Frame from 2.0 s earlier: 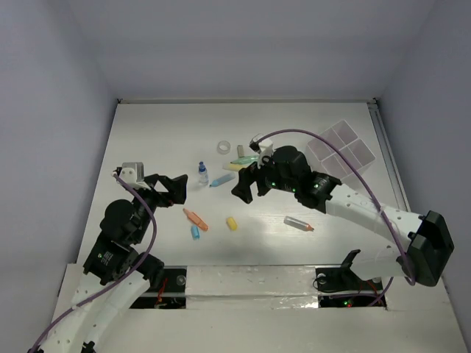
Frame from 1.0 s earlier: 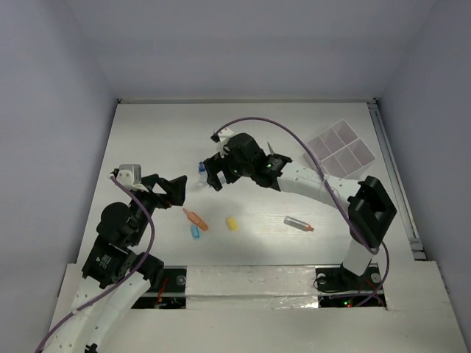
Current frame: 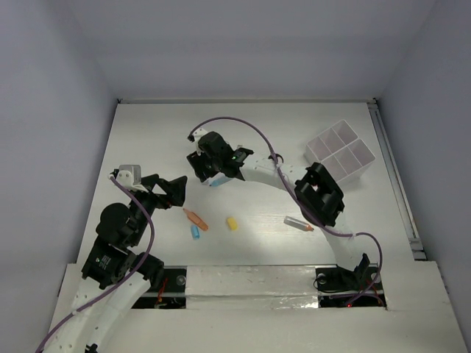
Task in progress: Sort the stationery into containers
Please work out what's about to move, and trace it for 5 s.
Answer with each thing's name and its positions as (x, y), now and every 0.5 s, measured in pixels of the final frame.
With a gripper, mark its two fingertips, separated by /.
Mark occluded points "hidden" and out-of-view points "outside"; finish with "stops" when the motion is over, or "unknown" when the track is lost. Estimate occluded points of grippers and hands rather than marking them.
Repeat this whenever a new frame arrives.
clear bottle with blue cap: (203, 174) (204, 171) (288, 120) hidden (343, 135) (343, 137) hidden hidden (344, 138) stops
robot's left gripper: (159, 174)/(186, 176) (158, 174)/(186, 176) (158, 174)/(185, 176) (160, 174)/(187, 175) (161, 174)/(188, 175) (161, 174)/(188, 175) (162, 174)/(188, 175) (162, 174)/(189, 175) (162, 174)/(188, 174) (166, 173)/(192, 173) (168, 172)/(194, 173)
robot's right gripper: (197, 174)/(208, 166) (201, 167)/(208, 163) (283, 114)/(293, 113) (349, 116)/(358, 118) (346, 125)/(355, 126) (343, 126)/(353, 128) (332, 116)/(354, 120) (288, 141)/(292, 141) (279, 161)/(286, 160) (281, 162)/(287, 162) (281, 157)/(289, 157)

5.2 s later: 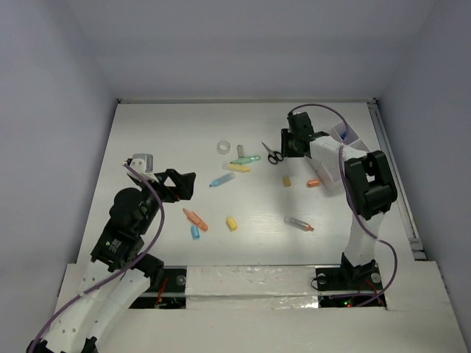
black-handled scissors: (273, 154) (273, 154) (274, 153) (275, 147) (272, 148) (263, 163) (258, 172) (257, 174) (257, 170) (258, 168) (258, 162)
robot's left gripper: (168, 172)/(194, 173) (170, 172)/(196, 173) (185, 172)/(204, 173) (209, 166)/(218, 165) (244, 154)/(252, 153) (233, 145)/(246, 146) (243, 156)/(255, 158) (250, 161)/(255, 163) (250, 163)/(255, 165) (253, 164)/(254, 164) (244, 159)/(245, 159)
robot's right gripper: (283, 153)/(291, 153) (282, 156)/(287, 156) (285, 155)/(285, 155) (287, 153)/(287, 153) (279, 153)/(279, 153) (274, 163)/(274, 163) (268, 169)/(268, 169) (265, 169)/(265, 169) (266, 165)/(266, 165) (266, 164)/(266, 164) (260, 166)/(278, 155)

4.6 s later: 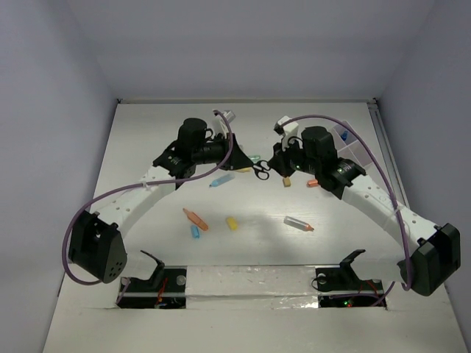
black-handled scissors: (258, 168) (258, 161) (258, 153) (264, 152) (311, 141) (360, 136) (367, 140) (363, 148) (359, 156) stops
robot's left gripper: (253, 164)/(254, 164) (242, 155)/(242, 155) (246, 152)/(246, 152) (250, 155)/(251, 155) (212, 154)/(233, 163) (198, 183)/(220, 196) (197, 185)/(219, 200) (198, 186)/(219, 200) (197, 186)/(219, 200) (192, 183)/(216, 194) (180, 180)/(207, 185)
robot's right gripper: (266, 164)/(267, 162) (260, 166)/(277, 157) (253, 159)/(262, 151) (258, 152)/(258, 152) (301, 127)/(301, 127) (370, 134)/(371, 134) (370, 139)/(370, 139) (363, 146)/(363, 146) (356, 136)/(378, 140) (295, 132)/(312, 130) (242, 155)/(251, 151)

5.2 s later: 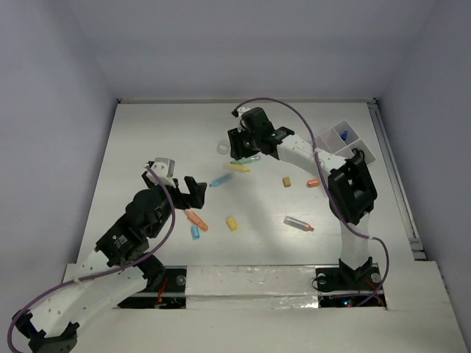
robot's right gripper: (232, 154)/(242, 150) (219, 146)/(235, 141) (218, 151)/(229, 147) (229, 144)/(238, 141) (320, 128)/(332, 129) (326, 138)/(338, 138) (332, 138)/(344, 137) (331, 139)/(345, 138) (321, 137)/(337, 136) (284, 176)/(297, 174) (281, 183)/(291, 183)

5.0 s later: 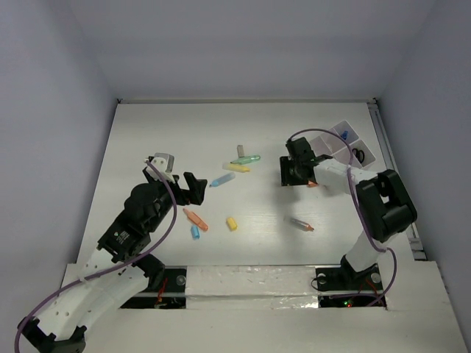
robot's right gripper: (281, 183)/(291, 183) (287, 179)/(289, 178) (310, 150)/(312, 150) (321, 145)/(323, 145) (316, 145)/(326, 146) (259, 138)/(269, 136) (235, 142)/(245, 141) (231, 149)/(239, 147) (231, 148)/(240, 146) (236, 147)/(245, 145) (237, 148)/(239, 148)

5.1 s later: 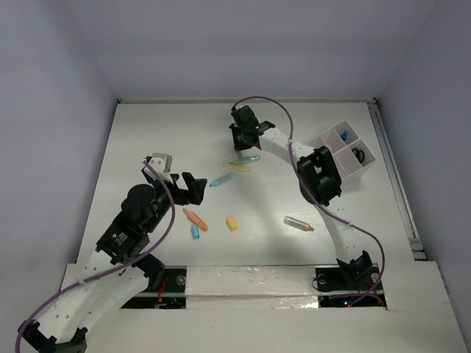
grey rectangular eraser: (238, 152) (274, 154) (291, 156) (291, 156) (291, 156) (291, 156) hidden hidden hidden hidden hidden
robot's right gripper: (237, 147)/(239, 146) (287, 126)/(289, 126) (315, 139)/(316, 139) (286, 150)/(300, 149) (281, 159)/(301, 159) (282, 156)/(297, 155) (288, 148)/(300, 147) (311, 139)/(324, 139) (313, 140)/(332, 141) (306, 152)/(313, 152) (279, 212)/(301, 214)

